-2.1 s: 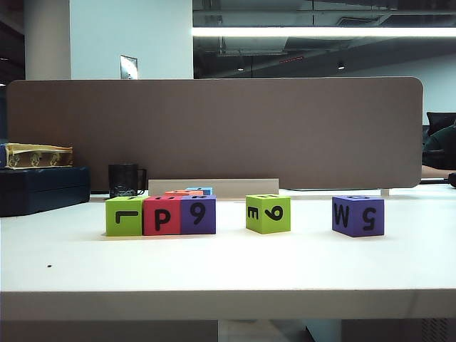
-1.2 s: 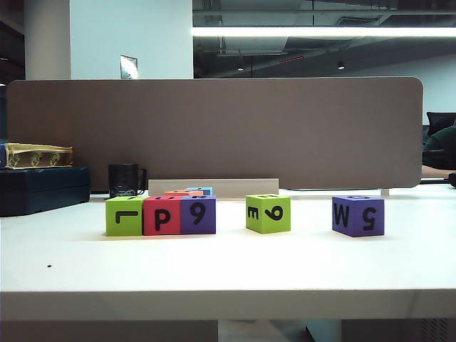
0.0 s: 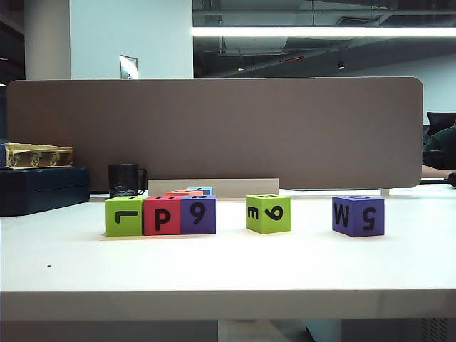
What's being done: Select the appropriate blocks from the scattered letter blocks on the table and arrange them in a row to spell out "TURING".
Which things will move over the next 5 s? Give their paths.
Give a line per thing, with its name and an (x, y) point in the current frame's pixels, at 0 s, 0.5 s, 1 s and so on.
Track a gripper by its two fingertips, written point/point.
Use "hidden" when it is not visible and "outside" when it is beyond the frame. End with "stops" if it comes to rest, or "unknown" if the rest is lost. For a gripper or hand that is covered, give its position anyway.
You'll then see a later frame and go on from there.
robot's left gripper: outside outside outside outside outside outside (39, 59)/(40, 58) (120, 74)/(121, 74) (149, 72)/(150, 72) (151, 77)/(152, 76) (162, 98)/(163, 98)
robot's right gripper: outside outside outside outside outside outside outside outside outside outside (451, 18)/(451, 18)

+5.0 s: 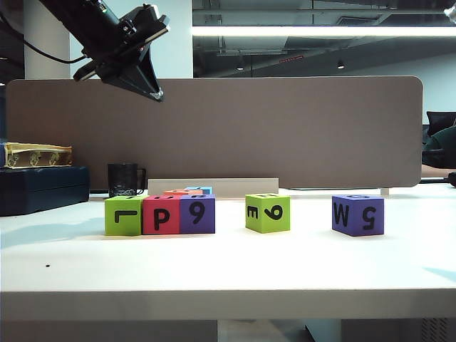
robot's left gripper: (162, 98)/(163, 98) (164, 90)/(165, 90) (163, 92)/(164, 92) (167, 110)/(168, 110) (199, 126)/(200, 126) (217, 147)/(218, 147) (192, 153)/(223, 150) (190, 182)/(222, 181) (190, 185)/(220, 184) (191, 170)/(222, 168) (184, 191)/(215, 191)
robot's right gripper: (452, 18)/(452, 18) (438, 9)/(438, 9) outside outside outside (438, 6)/(438, 6) (438, 6)/(438, 6) (438, 6)/(438, 6) (440, 10)/(440, 10) stops

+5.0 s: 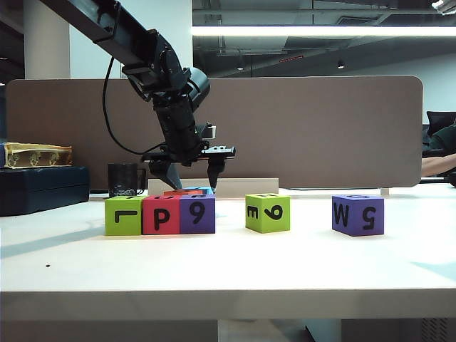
blue block with fish picture: (199, 200) (199, 200) (214, 168) (230, 167) (242, 168) (239, 144) (231, 148) (220, 176) (228, 177) (237, 169) (245, 158)
robot's left gripper: (184, 191)/(215, 191) (190, 191)/(211, 190) (205, 155)/(226, 151) (215, 158)/(239, 152) (232, 158)/(252, 154) (229, 133)/(247, 129) (219, 138)/(238, 135) (212, 165)/(231, 164) (224, 166)/(243, 166) (212, 144)/(231, 144) (236, 145)/(250, 144)
robot's right gripper: (440, 10)/(440, 10) (440, 10)/(440, 10) (440, 10)/(440, 10) (441, 12)/(441, 12) (444, 17)/(444, 17) (442, 16)/(442, 16) (443, 17)/(443, 17) (443, 17)/(443, 17) (443, 17)/(443, 17) (445, 21)/(445, 21) (445, 21)/(445, 21)

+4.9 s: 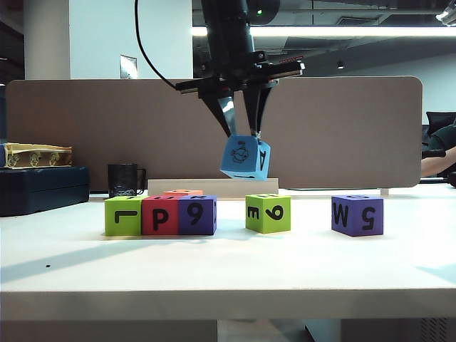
blue block with fish picture: (245, 158) (245, 159) (242, 170) (234, 198) (236, 212) (245, 211) (250, 209) (252, 210) (250, 213) stops
green block with E and 6: (268, 214) (268, 214) (268, 214) (268, 214) (270, 213) (274, 212) (276, 209) stops
robot's left gripper: (238, 145)/(252, 144) (238, 145)/(251, 144) (232, 155)/(253, 154) (220, 199)/(242, 199) (233, 196)/(255, 195) (239, 199)/(260, 199) (246, 196)/(266, 195) (228, 202)/(265, 200) (235, 173)/(271, 168) (254, 159)/(285, 164) (260, 188)/(293, 198)
robot's right gripper: (445, 21)/(445, 21) (447, 23)/(447, 23) (447, 23)/(447, 23) (447, 25)/(447, 25) (448, 25)/(448, 25) (448, 26)/(448, 26) (448, 26)/(448, 26) (448, 26)/(448, 26) (448, 26)/(448, 26) (448, 26)/(448, 26) (453, 32)/(453, 32)

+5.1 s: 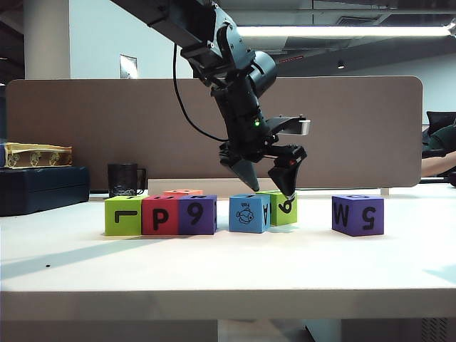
green block with E and 6: (276, 208) (282, 209) (290, 197) (295, 202) (294, 205) (289, 214) stops
robot's left gripper: (259, 188)/(293, 199) (273, 193)/(293, 198) (281, 185)/(298, 187) (289, 187)/(300, 188) (290, 189)/(296, 194) (285, 197)/(293, 204) (288, 188)/(298, 197) (336, 167)/(356, 171) (344, 184)/(369, 192) (352, 202)/(379, 213) (349, 203)/(368, 212)

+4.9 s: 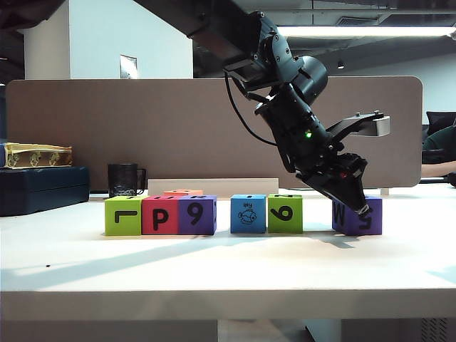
purple block with W and 5: (357, 215) (337, 214) (327, 214) stops
robot's left gripper: (349, 203)/(368, 212) (338, 204)/(352, 210) (322, 203)/(333, 210) (314, 201)/(333, 214) (321, 182)/(341, 194) (301, 159)/(324, 169) (286, 103)/(300, 102) (279, 77)/(280, 77) (275, 77)/(276, 76) (282, 74)/(283, 73) (270, 55)/(271, 54)
robot's right gripper: (455, 36)/(455, 36) (455, 36)/(455, 36) (455, 36)/(455, 36) outside outside (448, 29)/(448, 29) (434, 71)/(434, 71) (411, 104)/(411, 104) (380, 154)/(380, 154) (366, 183)/(366, 183) (361, 208)/(361, 208)

